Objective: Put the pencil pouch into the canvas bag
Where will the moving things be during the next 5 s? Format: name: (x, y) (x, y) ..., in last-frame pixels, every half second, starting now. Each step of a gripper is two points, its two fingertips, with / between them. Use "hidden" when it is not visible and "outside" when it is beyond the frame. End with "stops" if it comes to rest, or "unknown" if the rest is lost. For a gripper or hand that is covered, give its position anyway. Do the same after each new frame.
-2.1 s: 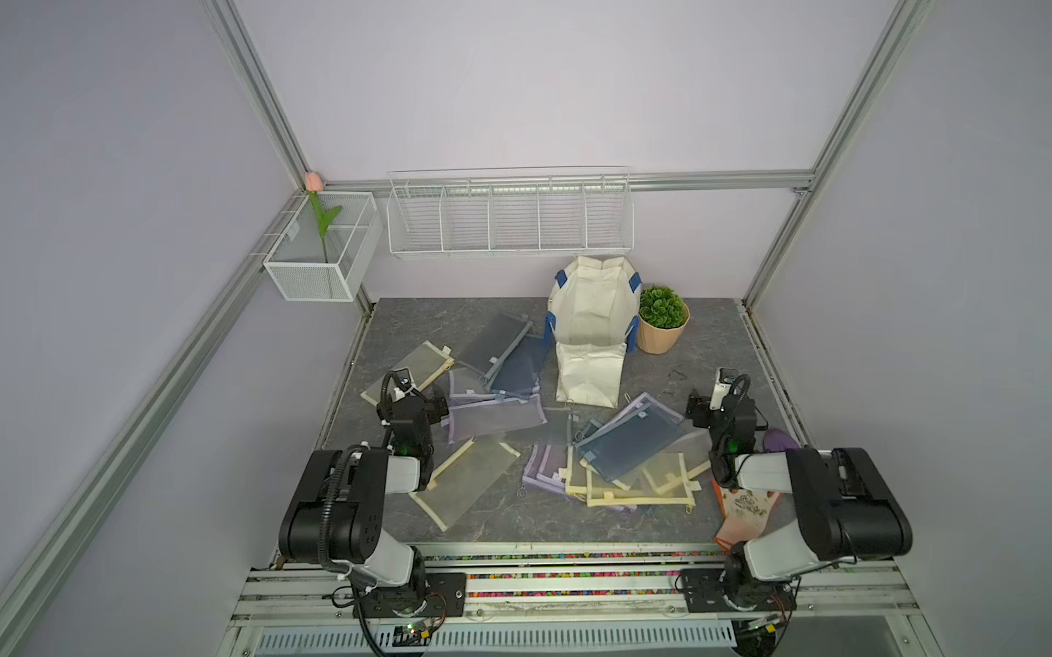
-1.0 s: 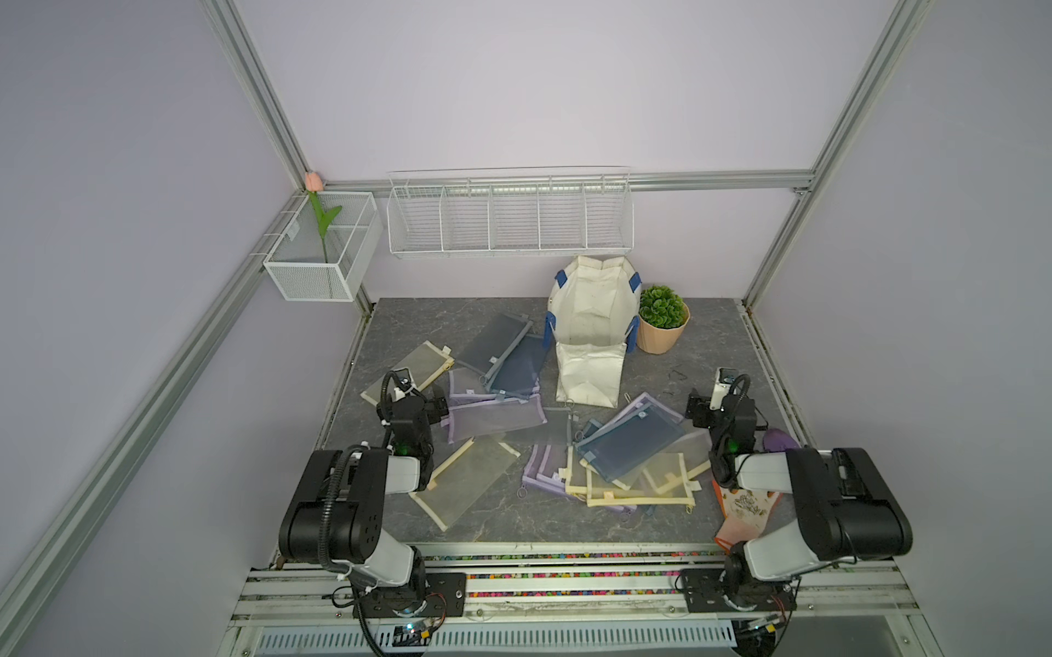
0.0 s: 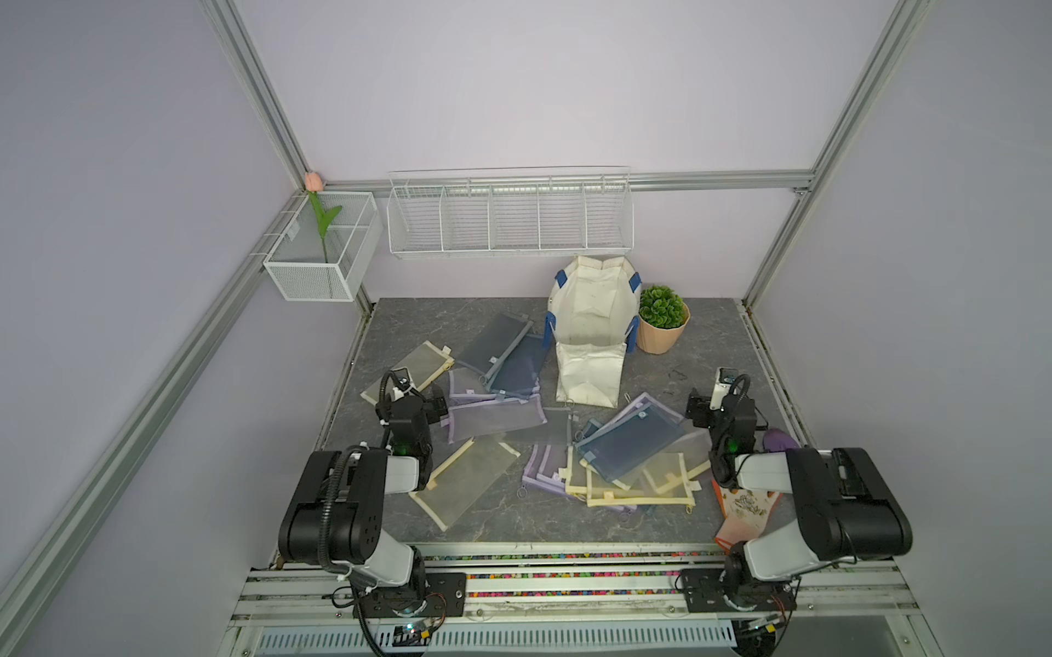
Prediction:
blue mesh pouch: (633, 439) (633, 439) (633, 439) (632, 440) (628, 440) (646, 439) (663, 434) (663, 414) (647, 376) (608, 297) (575, 249)
robot's left gripper: (390, 395)/(431, 385) (409, 360)/(453, 349) (556, 415)/(593, 407) (583, 421)/(613, 413) (595, 435)/(616, 430) (618, 445)/(634, 441) (625, 446)/(639, 442) (597, 391)/(629, 378) (616, 381)/(638, 372) (629, 357)/(630, 357) (574, 244)/(575, 244)
robot's right gripper: (699, 389)/(735, 395) (702, 357)/(740, 368) (653, 419)/(680, 438) (639, 427)/(665, 449) (642, 429)/(659, 443) (650, 433)/(670, 448) (658, 444)/(659, 445) (655, 432)/(656, 432) (649, 393)/(649, 393) (642, 367)/(645, 370) (645, 377)/(667, 386)

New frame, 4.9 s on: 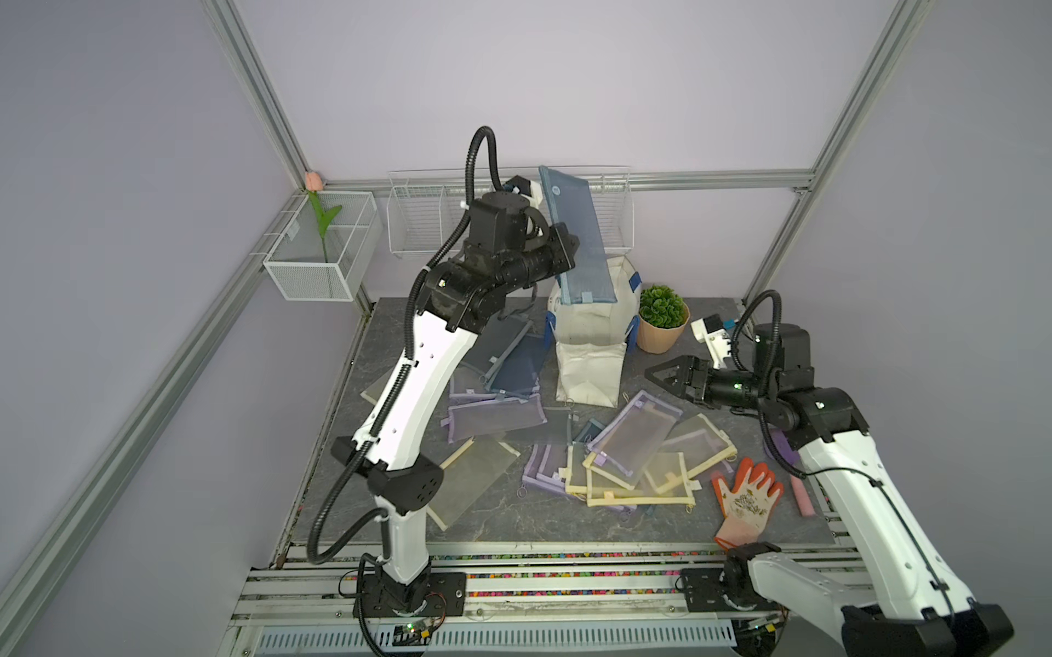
blue mesh pouch: (577, 235) (569, 306) (574, 322) (579, 332) (586, 342) hidden (588, 345) stops
purple mesh pouch: (634, 435) (634, 435) (634, 435) (634, 435) (634, 435) (634, 435) (634, 435) (632, 433) (639, 427) (652, 407) (657, 378)
robot's left gripper: (578, 245)/(579, 245) (563, 294)/(564, 294) (581, 300)/(583, 300) (586, 325)/(588, 325) (568, 315)/(587, 315) (592, 343)/(619, 350) (596, 438)/(619, 440) (596, 446)/(617, 445) (611, 448)/(627, 448) (593, 401)/(622, 396) (608, 365)/(632, 357)
robot's right gripper: (646, 373)/(665, 381) (648, 384)/(672, 393) (648, 391)/(674, 401) (648, 393)/(674, 404) (649, 405)/(676, 415) (643, 442)/(672, 455) (632, 434)/(660, 448) (629, 428)/(653, 441) (636, 433)/(640, 436) (649, 420)/(650, 420) (653, 391)/(654, 390)

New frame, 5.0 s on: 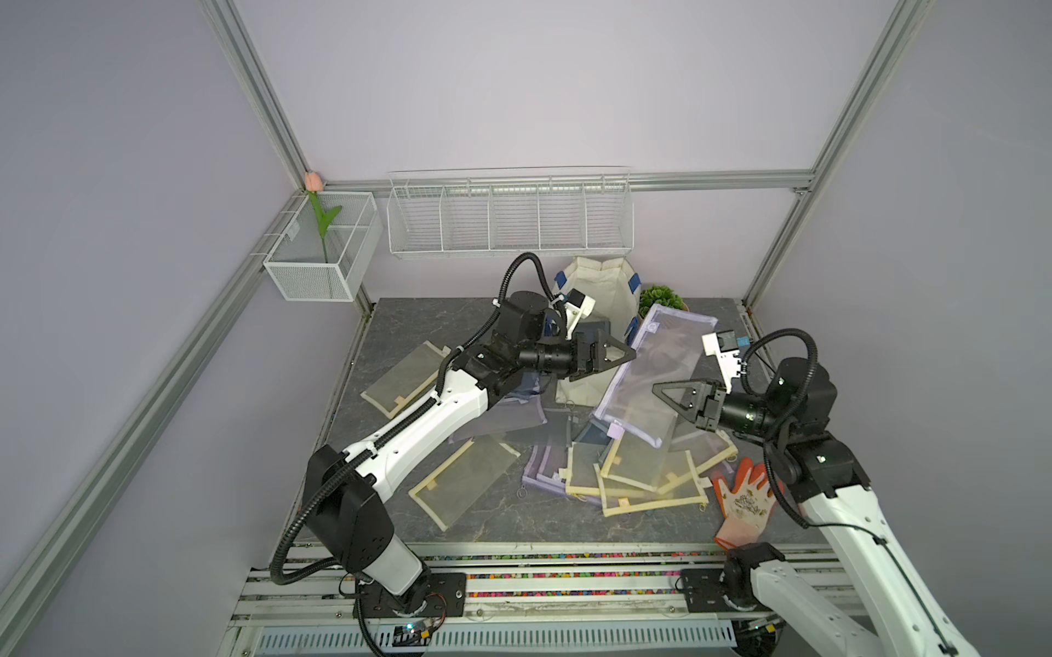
purple mesh pouch: (656, 374) (633, 361) (577, 274) (578, 296) (584, 316) (587, 340) hidden (587, 340) stops
yellow-edged mesh pouch: (639, 447) (639, 447) (639, 447) (639, 447) (639, 447) (639, 447) (639, 447) (639, 447) (634, 443) (646, 435) (657, 417)
robot's left gripper: (611, 364)/(634, 355) (624, 350)/(625, 350) (570, 269)/(571, 269) (569, 289)/(570, 288) (586, 302)/(587, 302) (564, 307)/(588, 302) (595, 373)/(623, 377) (606, 433)/(630, 431) (605, 445)/(627, 442) (622, 443)/(635, 441) (619, 433)/(637, 430)
robot's right gripper: (653, 388)/(653, 388) (639, 378)/(645, 375) (644, 386)/(668, 389) (650, 389)/(677, 394) (660, 389)/(688, 397) (662, 406)/(693, 417) (649, 434)/(681, 448) (642, 434)/(669, 448) (639, 435)/(661, 446) (639, 433)/(652, 440) (654, 435)/(655, 436)

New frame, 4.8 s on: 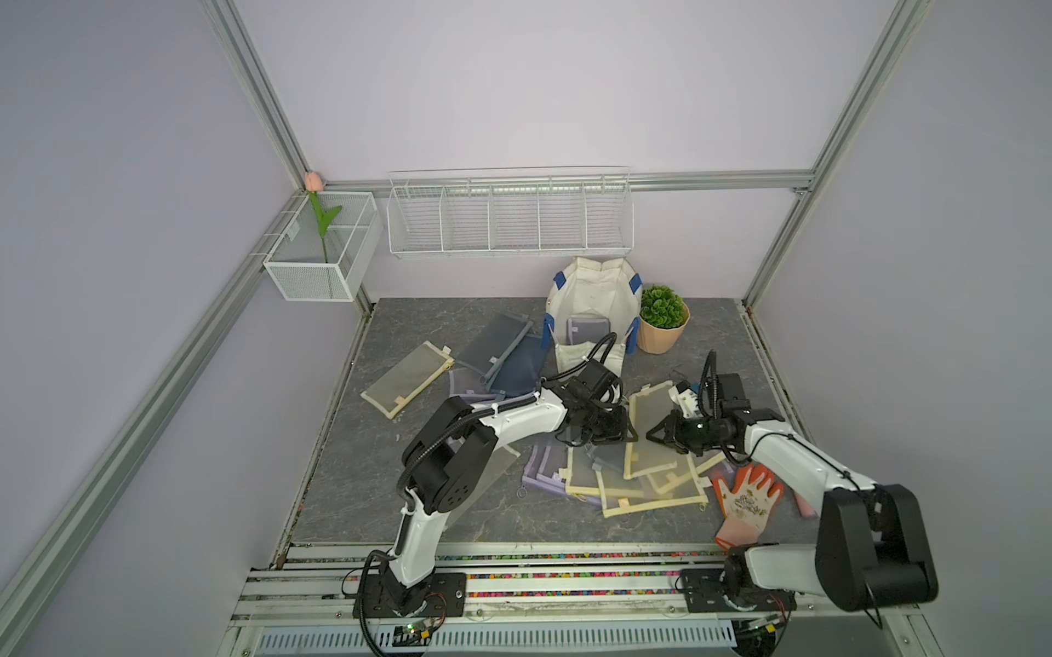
yellow-edged mesh pouch: (653, 430) (663, 396) (661, 364) (630, 317) (595, 286) (586, 313) (588, 326) (588, 338) stops
robot's left gripper: (623, 441)/(637, 440) (615, 400)/(640, 396) (619, 356)/(646, 347) (628, 338)/(629, 338) (585, 260)/(586, 260) (575, 303)/(577, 302) (590, 314)/(595, 314) (571, 303)/(594, 305) (588, 405)/(615, 408) (596, 437)/(621, 434) (598, 446)/(620, 442)
robot's right gripper: (647, 434)/(650, 436) (662, 428)/(663, 428) (659, 364)/(659, 364) (645, 353)/(656, 355) (650, 365)/(680, 371) (652, 369)/(683, 376) (653, 371)/(684, 378) (652, 394)/(685, 404) (645, 423)/(676, 437) (638, 425)/(665, 439) (633, 422)/(651, 432)

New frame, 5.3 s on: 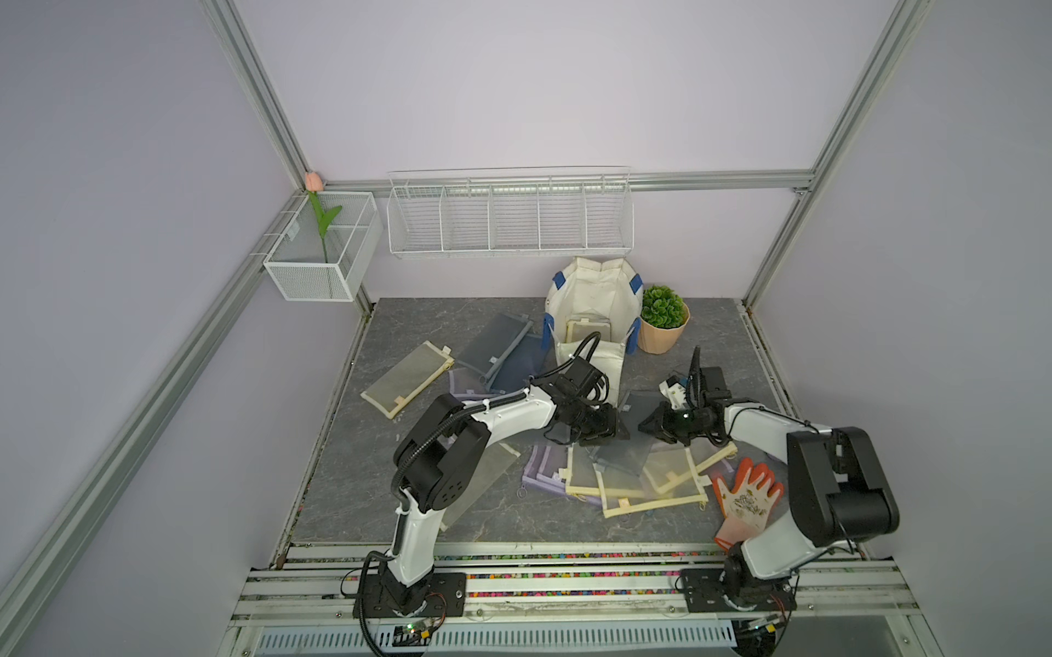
gray mesh pouch: (631, 434) (654, 414) (649, 372) (629, 350) (611, 331) (597, 305) (591, 308) (589, 332) (592, 338) hidden (592, 338)
robot's left gripper: (609, 443)/(628, 438) (619, 396)/(643, 391) (602, 362)/(626, 354) (622, 349)/(625, 347) (576, 291)/(577, 290) (569, 276)/(570, 275) (594, 306)/(595, 306) (585, 310)/(598, 308) (571, 301)/(601, 302) (597, 376)/(632, 385) (594, 429)/(628, 438)
robot's right gripper: (639, 426)/(642, 428) (657, 406)/(658, 406) (659, 357)/(660, 357) (646, 347)/(647, 347) (648, 347)/(671, 352) (654, 357)/(680, 363) (654, 360)/(681, 366) (659, 364)/(687, 371) (667, 394)/(698, 404) (672, 433)/(703, 448) (687, 482)/(721, 505)

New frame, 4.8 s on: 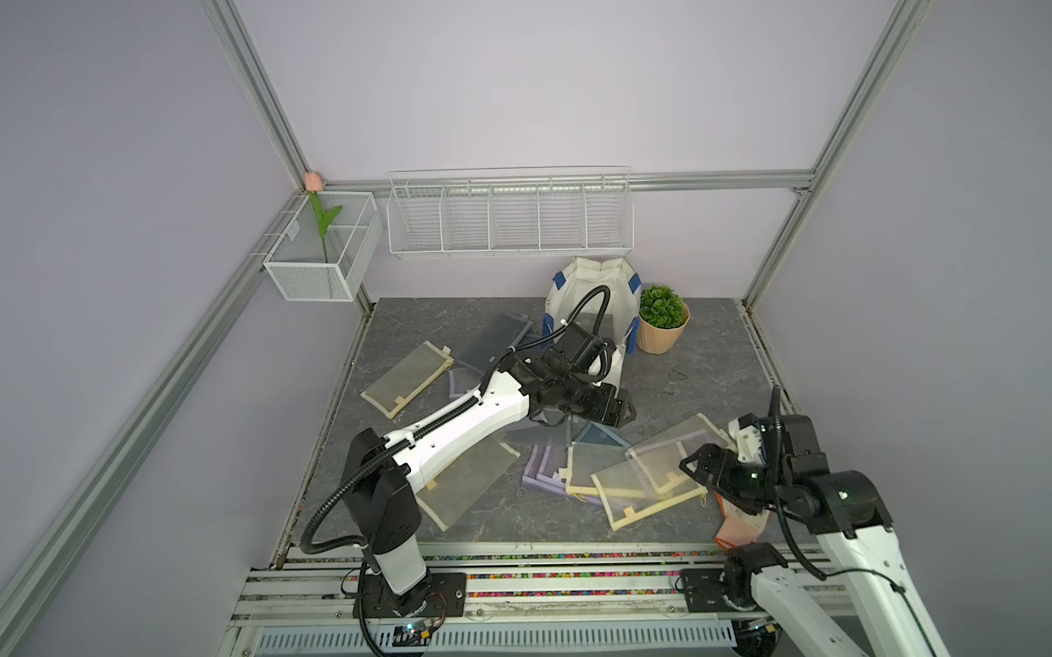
yellow-edged mesh pouch: (648, 485) (648, 485) (646, 484) (639, 483) (636, 483) (640, 483) (642, 479) (624, 439) (607, 316) (603, 290) (599, 306)
yellow-edged mesh pouch: (682, 453) (682, 453) (681, 452) (673, 442) (668, 436) (666, 433) stops
robot's left gripper: (599, 408)/(634, 416) (594, 440)/(627, 450) (603, 451)/(634, 458) (612, 454)/(635, 457) (620, 463)/(623, 463) (622, 466)/(629, 467) (630, 464)/(633, 464) (623, 441)/(624, 441) (597, 294)/(599, 294) (599, 279)/(600, 278) (586, 284)/(588, 283)
robot's right gripper: (682, 463)/(714, 483) (686, 491)/(720, 517) (662, 477)/(691, 503) (651, 459)/(679, 483) (644, 445)/(673, 470) (642, 443)/(671, 467) (639, 443)/(668, 467) (654, 432)/(682, 451) (667, 411)/(698, 429) stops

